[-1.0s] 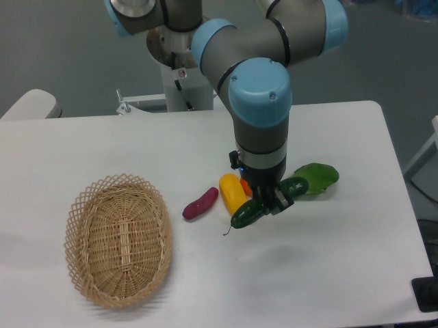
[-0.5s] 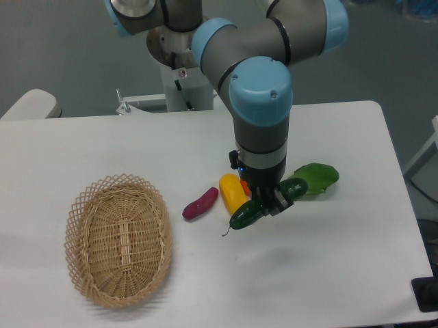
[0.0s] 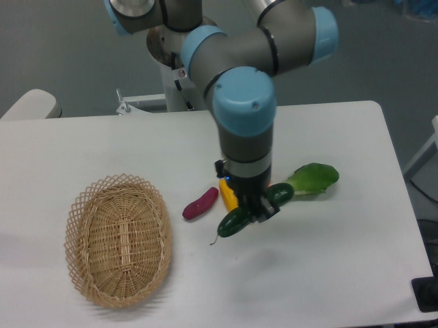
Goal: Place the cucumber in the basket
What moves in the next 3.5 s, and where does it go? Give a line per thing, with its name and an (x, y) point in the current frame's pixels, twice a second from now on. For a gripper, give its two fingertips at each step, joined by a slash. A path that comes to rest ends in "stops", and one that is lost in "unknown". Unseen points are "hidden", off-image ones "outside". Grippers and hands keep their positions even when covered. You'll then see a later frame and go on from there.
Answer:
dark green cucumber: (255, 210) (189, 220) (132, 225) (111, 230) (109, 232) (110, 241) stops
gripper: (254, 216)/(248, 209) (187, 226)/(180, 220) (126, 232)/(117, 229) (112, 237)/(103, 234) (112, 239)/(100, 235) (118, 242)/(82, 231) (149, 254)/(109, 239) (221, 239)/(183, 217)

